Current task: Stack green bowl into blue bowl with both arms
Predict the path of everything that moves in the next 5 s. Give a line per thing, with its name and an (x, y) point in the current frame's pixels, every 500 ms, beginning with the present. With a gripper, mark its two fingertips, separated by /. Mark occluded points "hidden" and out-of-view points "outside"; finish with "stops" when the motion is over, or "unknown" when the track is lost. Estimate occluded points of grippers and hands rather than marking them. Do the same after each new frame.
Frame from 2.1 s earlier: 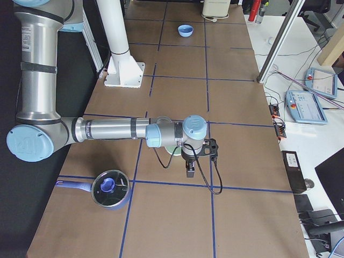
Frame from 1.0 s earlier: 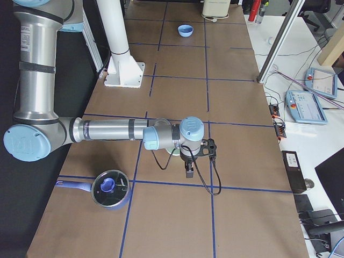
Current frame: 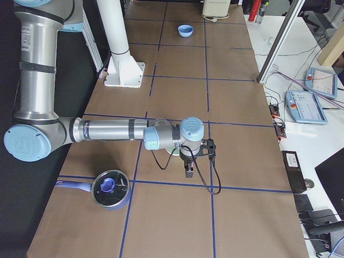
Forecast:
blue bowl: (185, 31) (185, 31) (185, 31) (185, 31) (185, 31) (185, 36) (182, 52) (180, 68) (179, 72) stops
left gripper: (189, 177)/(189, 174) (189, 176)/(189, 173) (189, 175)/(189, 172) (190, 174)/(190, 170) (190, 174)/(190, 170) (190, 174)/(190, 170) (190, 173)/(190, 169) (190, 172)/(190, 168) (190, 171)/(190, 167) (189, 170)/(189, 166) (182, 169)/(182, 165)
right gripper: outside outside outside (185, 27)/(185, 25) (185, 29)/(185, 27) (184, 34)/(184, 33) (181, 50)/(182, 48) (179, 65)/(179, 63) (179, 68)/(179, 66) (180, 67)/(180, 65) (185, 61)/(183, 58)

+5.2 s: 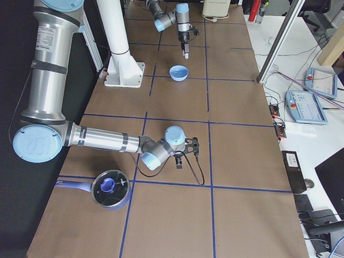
green bowl: hidden hidden hidden (185, 93) (187, 69) (184, 68) (182, 67) (180, 67) (179, 69) (179, 71) hidden
left gripper: (180, 169)/(179, 164) (180, 150)/(179, 147) (180, 131)/(180, 129) (182, 103)/(182, 100) (184, 77)/(184, 75) (181, 75)/(181, 73) (178, 73)/(178, 72) (175, 72)/(176, 70) (174, 73)/(175, 71) (173, 74)/(174, 71) (177, 85)/(178, 82)
right gripper: (187, 59)/(184, 56) (188, 55)/(185, 52) (189, 51)/(186, 49) (190, 45)/(190, 43) (192, 40)/(195, 39) (192, 41)/(195, 39) stops

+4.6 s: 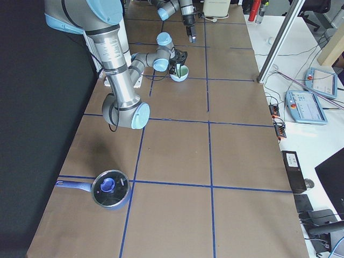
left gripper: (173, 74)/(174, 71) (178, 87)/(179, 84) (185, 108)/(185, 105) (189, 141)/(190, 137) (191, 169)/(191, 164) (190, 175)/(189, 171) (186, 177)/(186, 173) (185, 177)/(185, 173) (185, 175)/(185, 171) (186, 174)/(186, 169) (189, 175)/(188, 171)
right gripper: (191, 42)/(195, 42) (192, 42)/(193, 41) (193, 37)/(193, 34) (194, 28)/(194, 25) outside outside outside outside outside outside outside

